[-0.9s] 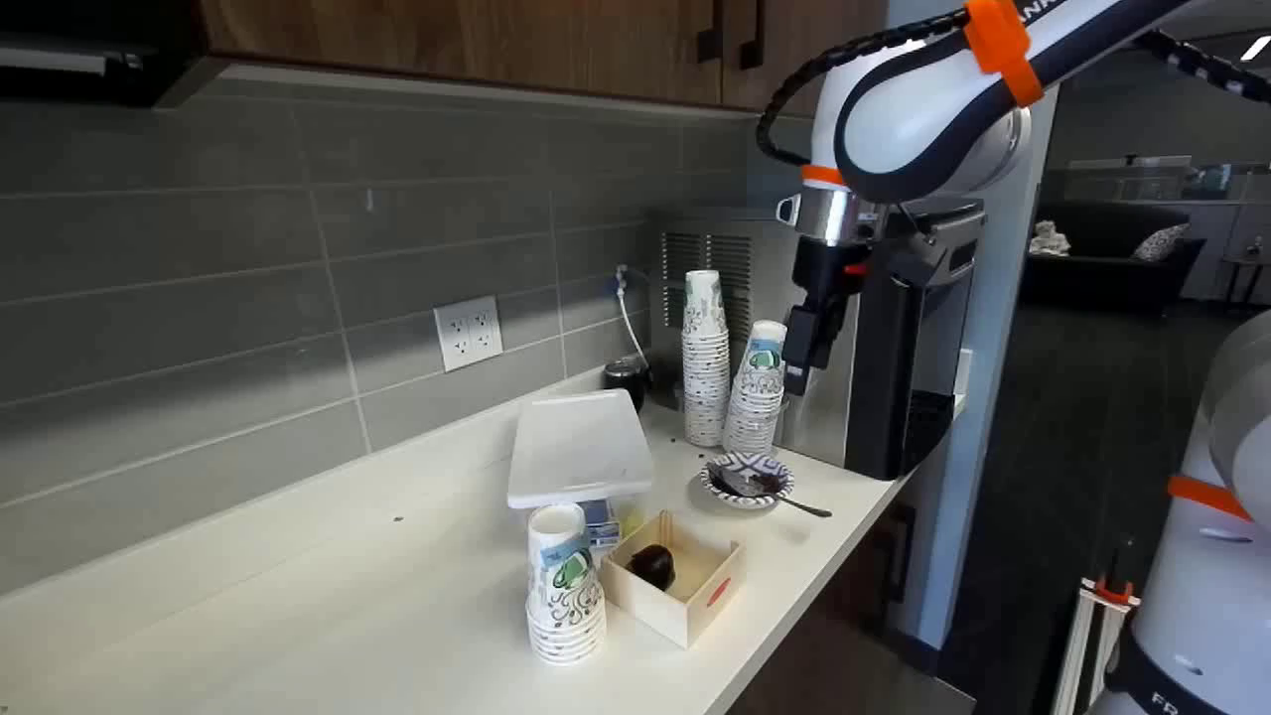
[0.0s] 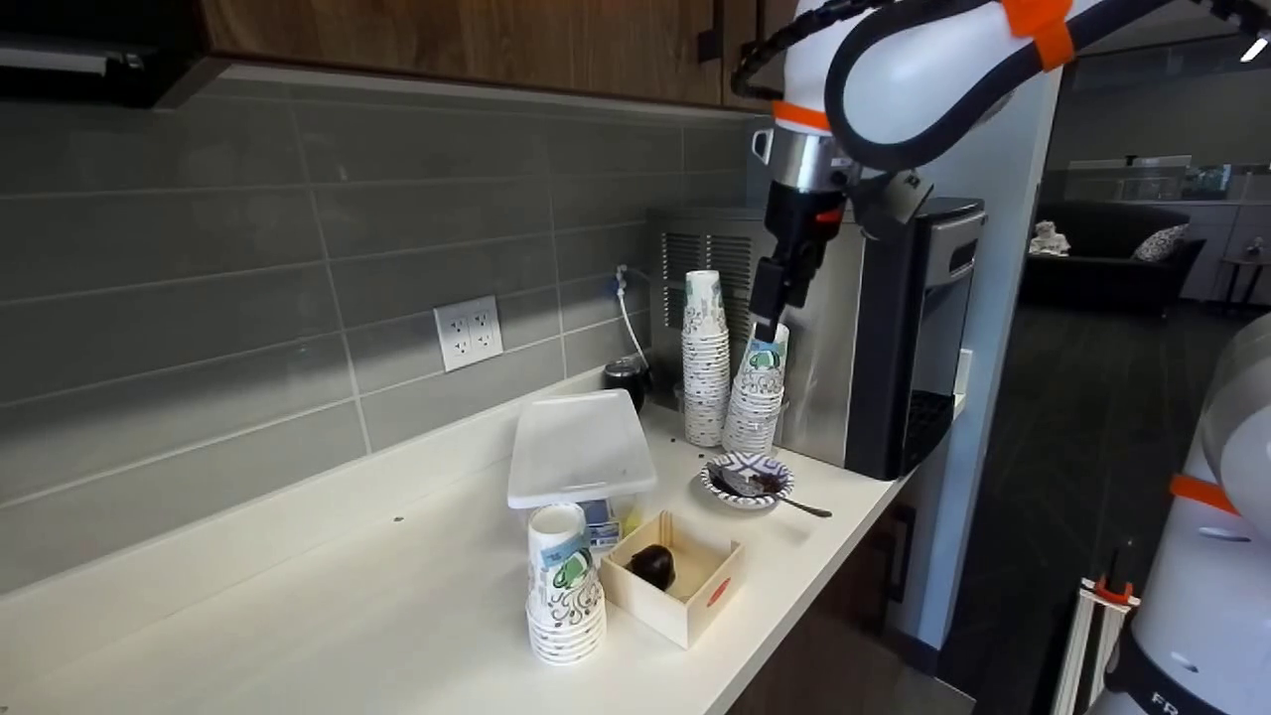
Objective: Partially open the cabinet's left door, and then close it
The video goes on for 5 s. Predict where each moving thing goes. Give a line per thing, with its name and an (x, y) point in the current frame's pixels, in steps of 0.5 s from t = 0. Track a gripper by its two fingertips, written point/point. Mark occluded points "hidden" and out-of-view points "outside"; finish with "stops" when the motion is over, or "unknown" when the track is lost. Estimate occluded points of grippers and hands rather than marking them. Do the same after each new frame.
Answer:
black robot gripper: (763, 342)/(794, 306) (734, 201)/(764, 175) (705, 60)/(733, 44) outside outside outside outside outside outside outside outside

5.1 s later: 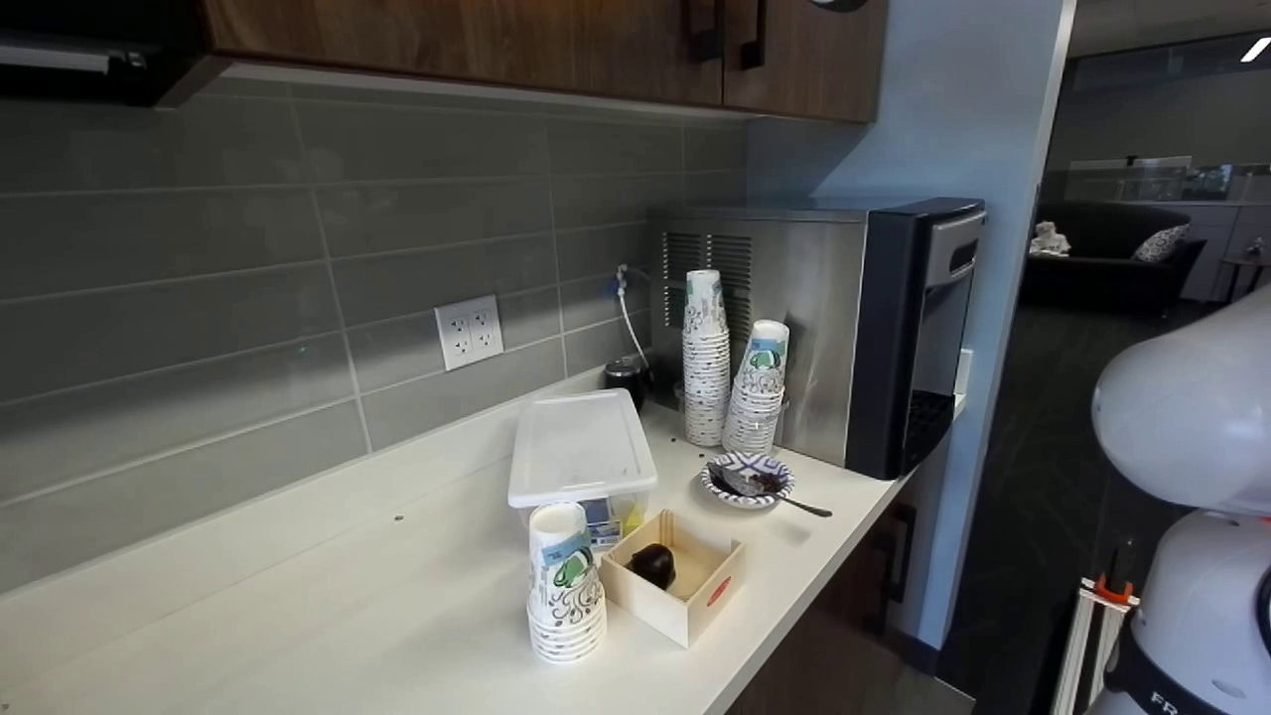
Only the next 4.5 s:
wooden cabinet door with black handle: (489, 40) (505, 38) (521, 37) (538, 36) (560, 35) (564, 34) (562, 33) (550, 33) (530, 37) (514, 38)

